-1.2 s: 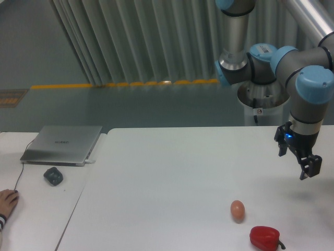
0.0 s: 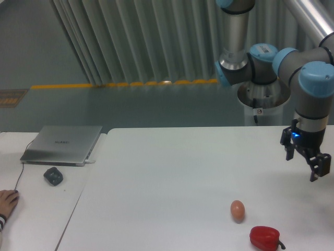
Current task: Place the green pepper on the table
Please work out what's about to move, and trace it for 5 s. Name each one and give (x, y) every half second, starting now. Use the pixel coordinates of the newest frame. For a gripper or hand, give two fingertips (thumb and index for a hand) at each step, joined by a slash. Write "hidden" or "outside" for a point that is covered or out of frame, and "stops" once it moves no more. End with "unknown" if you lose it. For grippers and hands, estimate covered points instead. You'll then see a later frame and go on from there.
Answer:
human hand: (3, 192)/(15, 190) (3, 192)/(15, 191) (3, 192)/(15, 190) (3, 192)/(15, 190) (3, 192)/(15, 190) (2, 190)/(9, 188) (2, 192)/(13, 190) stops
gripper: (312, 178)/(290, 159) outside/(329, 158) outside outside outside outside outside outside outside outside outside

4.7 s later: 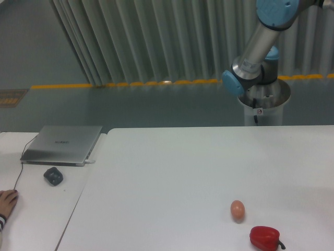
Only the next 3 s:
green pepper: hidden hidden (333, 169) (320, 171) (300, 177) (288, 181) (282, 183)
gripper: outside outside outside/(324, 167) (326, 176)/(310, 164) (298, 182)/(285, 169) (286, 191)/(272, 177) (288, 192)/(271, 175)

